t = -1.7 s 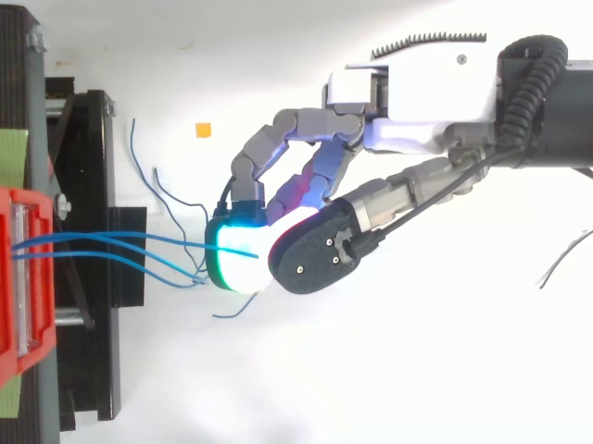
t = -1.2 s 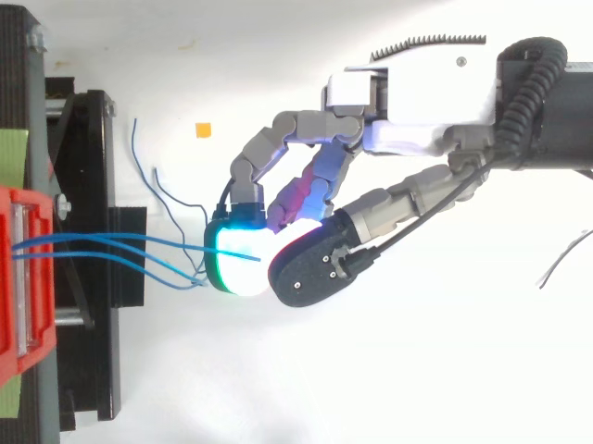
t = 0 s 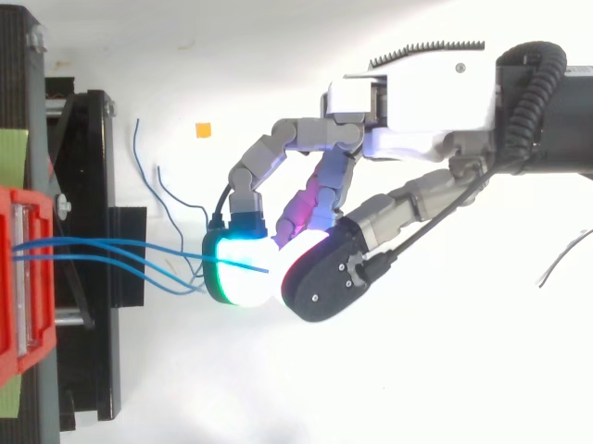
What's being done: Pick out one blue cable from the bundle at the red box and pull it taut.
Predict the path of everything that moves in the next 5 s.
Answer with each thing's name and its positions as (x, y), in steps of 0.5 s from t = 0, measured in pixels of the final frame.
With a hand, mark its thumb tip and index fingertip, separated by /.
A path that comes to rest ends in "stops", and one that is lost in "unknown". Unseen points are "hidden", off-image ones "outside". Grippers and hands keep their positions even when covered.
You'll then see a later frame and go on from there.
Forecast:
blue cable: (174, 252) (174, 255) (174, 259) (174, 262) (175, 267) (178, 269) (180, 270) (181, 273) (185, 276) (191, 280) (196, 277)
robot hand: (287, 306)/(245, 302) (284, 307)/(247, 306) (280, 307)/(249, 309) (279, 311)/(250, 314) (281, 319)/(250, 319) (288, 325)/(253, 322) (293, 329)/(255, 324) (289, 330)/(257, 326) (291, 336)/(258, 328) (295, 343)/(262, 332) (298, 340)/(262, 330)

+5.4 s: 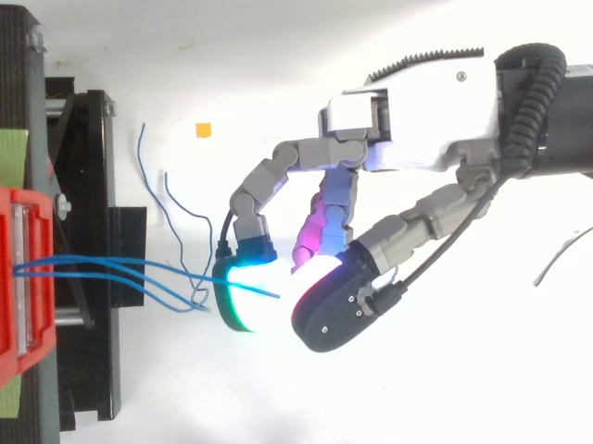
blue cable: (195, 276) (193, 274) (198, 275) (200, 277) (203, 273) (205, 270) (208, 274) (215, 282) (218, 279) (222, 276) (232, 276)
robot hand: (298, 338)/(263, 328) (311, 343)/(264, 328) (317, 345)/(265, 330) (324, 350)/(274, 331) (322, 352)/(280, 329) (320, 354)/(285, 327) (327, 357)/(294, 330) (340, 359)/(308, 333) (346, 347)/(316, 325) (349, 335)/(321, 317) (350, 329)/(323, 313)

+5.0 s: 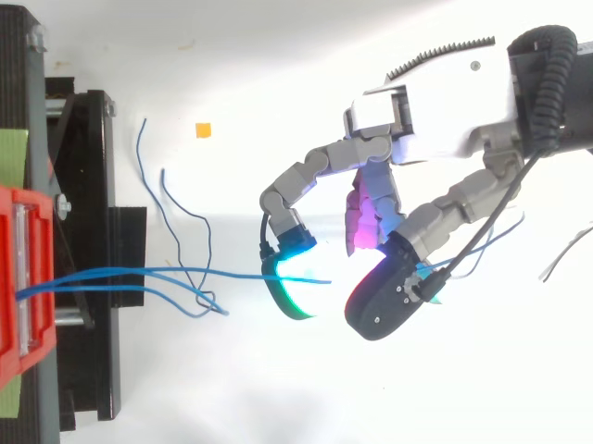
blue cable: (232, 276) (232, 276) (232, 278) (230, 278) (228, 275) (226, 269) (220, 264) (215, 259) (213, 250) (211, 241) (209, 232)
robot hand: (350, 329)/(323, 313) (350, 334)/(324, 313) (350, 336)/(323, 314) (347, 325)/(320, 312) (342, 307)/(316, 305) (340, 302)/(317, 302) (339, 296)/(324, 302) (337, 290)/(330, 302) (338, 280)/(328, 289) (339, 269)/(326, 277) (339, 258)/(324, 265)

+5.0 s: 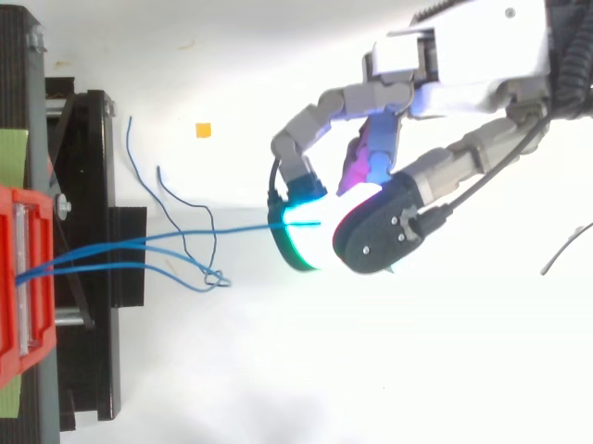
blue cable: (209, 232) (205, 220) (201, 208) (199, 206) (198, 210) (202, 211) (211, 211) (220, 218) (227, 235) (228, 240) (228, 243)
robot hand: (339, 258)/(324, 265) (328, 237)/(315, 246) (317, 216)/(306, 228) (316, 216)/(302, 228) (320, 222)/(302, 232) (319, 223)/(300, 232) (318, 218)/(298, 230) (322, 223)/(301, 236) (336, 248)/(312, 254) (341, 257)/(315, 261) (343, 264)/(317, 265)

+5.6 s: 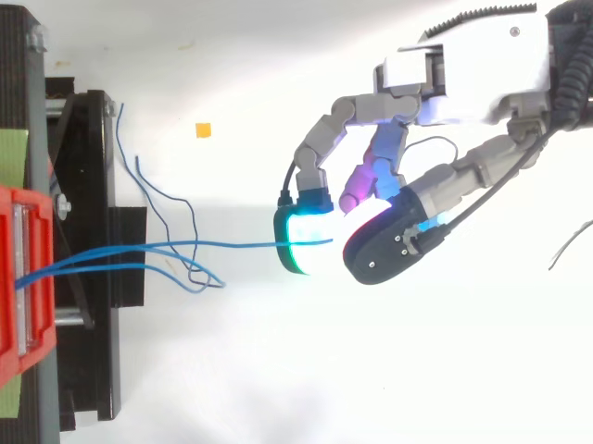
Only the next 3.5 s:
robot's hand: (418, 228) (411, 230) (409, 231) (407, 234) (401, 238) (392, 240) stops

